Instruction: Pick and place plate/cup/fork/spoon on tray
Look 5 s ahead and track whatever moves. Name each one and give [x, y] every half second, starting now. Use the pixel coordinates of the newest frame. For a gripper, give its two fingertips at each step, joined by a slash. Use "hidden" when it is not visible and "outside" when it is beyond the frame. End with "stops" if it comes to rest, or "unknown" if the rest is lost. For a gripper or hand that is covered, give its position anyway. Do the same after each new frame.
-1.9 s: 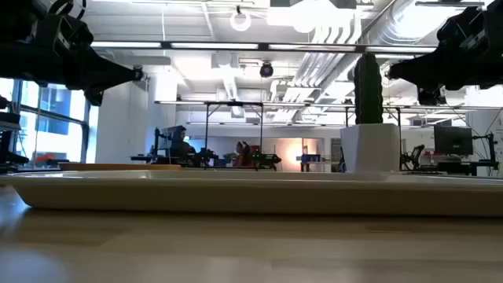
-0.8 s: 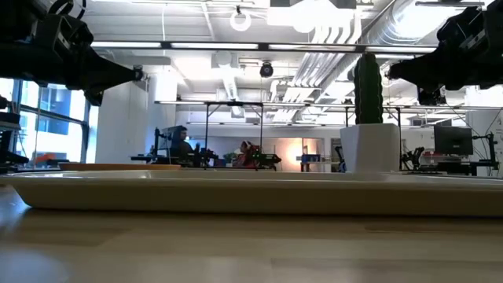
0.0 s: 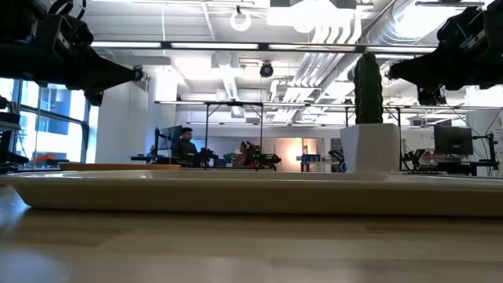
robot's left gripper: [136, 75]/[136, 74] [136, 74]/[136, 74] [138, 71]/[138, 71] [130, 40]/[130, 40] [136, 64]/[136, 64] [154, 94]/[155, 88] [202, 120]/[208, 115] [164, 134]/[172, 134] [116, 142]/[125, 144] [109, 154]/[117, 157] [129, 145]/[137, 148]
robot's right gripper: [391, 71]/[391, 71] [391, 71]/[391, 71] [387, 68]/[387, 68] [391, 73]/[391, 73] [399, 102]/[399, 102] [376, 73]/[376, 73] [347, 93]/[352, 101] [337, 109]/[346, 115] [332, 125]/[342, 130] [329, 135]/[339, 140] [329, 135]/[339, 140]

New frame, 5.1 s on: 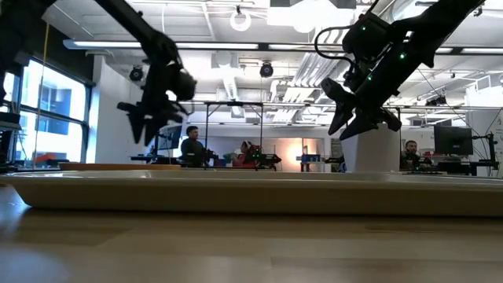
orange plate: [119, 168] [119, 168] [119, 168] [123, 166] [145, 132] [193, 135] [246, 150] [287, 160] [292, 172] stops
robot's left gripper: [140, 144]/[148, 146] [175, 153]/[181, 155] [169, 172]/[176, 175] [171, 174]/[171, 174] [177, 125]/[177, 125] [191, 82]/[191, 82] [235, 119]/[234, 119] [253, 162]/[251, 164] [256, 79]/[262, 75] [199, 99]/[206, 95] [202, 101]/[208, 99]
robot's right gripper: [329, 135]/[339, 140] [327, 135]/[337, 141] [327, 134]/[337, 140] [327, 133]/[337, 140] [310, 116]/[319, 126] [308, 67]/[314, 80] [369, 38]/[374, 54] [427, 80]/[437, 97] [411, 125]/[418, 132] [297, 123]/[303, 127] [263, 161]/[267, 161]

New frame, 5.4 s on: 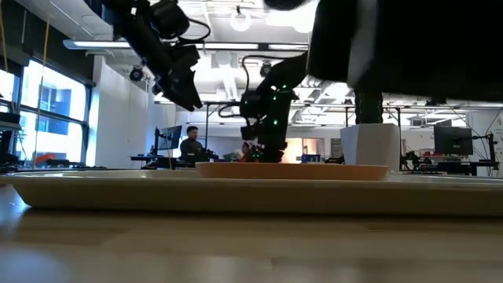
fork with orange handle: hidden hidden hidden hidden hidden hidden hidden [275, 134] [269, 126] [259, 114] [268, 110]
robot's left gripper: [194, 111]/[201, 108] [191, 113]/[198, 109] [189, 112]/[198, 108] [189, 110]/[199, 105] [186, 111]/[197, 106] [187, 111]/[197, 105] [188, 109]/[198, 104] [187, 110]/[198, 104] [191, 110]/[203, 101] [202, 87]/[216, 73] [175, 56]/[189, 40]
robot's right gripper: [266, 180]/[268, 180] [272, 182]/[272, 182] [287, 184]/[287, 184] [272, 168]/[272, 169] [263, 168]/[263, 168] [266, 172]/[266, 172] [269, 182]/[269, 182] [267, 154]/[267, 154] [274, 119]/[274, 119] [250, 101]/[250, 101] [262, 119]/[262, 119]

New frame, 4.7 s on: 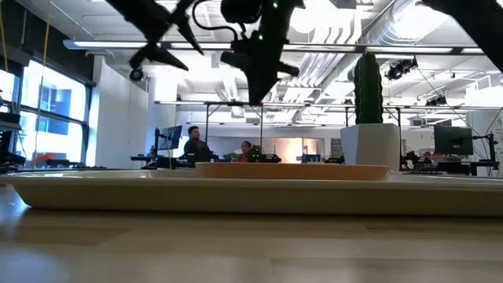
fork with orange handle: [255, 109] [277, 111] hidden hidden hidden hidden hidden hidden [303, 164] [303, 164] [303, 115]
robot's left gripper: [189, 68]/[203, 54] [185, 56]/[199, 39] [228, 39]/[240, 18] [222, 61]/[235, 43] [216, 73]/[230, 56] [212, 78]/[226, 63] [210, 72]/[224, 56] [199, 83]/[214, 69] [194, 89]/[209, 78] [195, 92]/[210, 81] [221, 54]/[230, 36]
robot's right gripper: [252, 107]/[252, 107] [269, 105]/[269, 105] [271, 70]/[271, 70] [292, 94]/[292, 94] [269, 194]/[275, 192] [272, 189]/[272, 189] [268, 161]/[270, 162] [267, 193]/[273, 192] [284, 192]/[287, 192] [286, 188]/[286, 188] [282, 108]/[282, 108]

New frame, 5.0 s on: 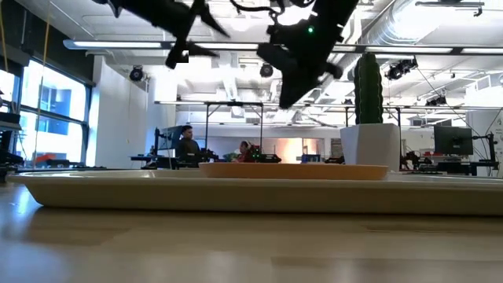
fork with orange handle: [303, 115] [284, 61] [273, 50] [274, 57] [255, 62] [193, 114] [157, 161] [161, 170] [163, 175] stops
robot's left gripper: [221, 54]/[230, 36] outside [252, 30]/[261, 18] [252, 35]/[253, 34] [250, 47]/[250, 47] [196, 111]/[196, 111] [179, 152]/[179, 152] [175, 164]/[178, 161] [186, 136]/[191, 128] [181, 128]/[186, 117] [200, 109]/[205, 95]
robot's right gripper: [282, 108]/[282, 108] [277, 59]/[277, 59] [265, 45]/[266, 45] [267, 55]/[267, 55] [261, 61]/[262, 61] [306, 93]/[315, 96] [393, 139]/[407, 147] outside outside outside outside

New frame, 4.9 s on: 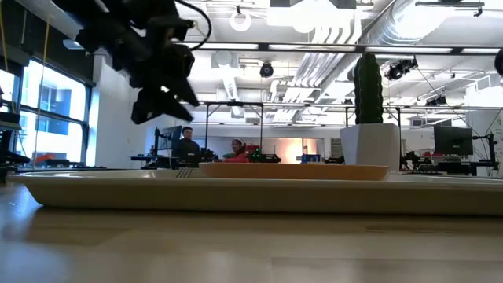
spoon with orange handle: hidden hidden [383, 84] [304, 83] [277, 87] [274, 83] [269, 79] [262, 87] [219, 108] [187, 136] [176, 166]
robot's left gripper: [193, 119]/[198, 106] [229, 58]/[232, 41] [277, 39]/[280, 20] [300, 72]/[306, 56] [292, 82]/[295, 72] [292, 77]/[293, 73] [287, 89]/[291, 78] [285, 89]/[285, 88] [244, 111]/[244, 111] [198, 149]/[198, 149] [189, 173]/[190, 173]
robot's right gripper: outside outside [408, 69]/[408, 69] [331, 73]/[331, 73] [312, 77]/[312, 77] [308, 76]/[308, 76] [300, 72]/[300, 72] [298, 73]/[298, 73] [300, 86]/[305, 91] stops

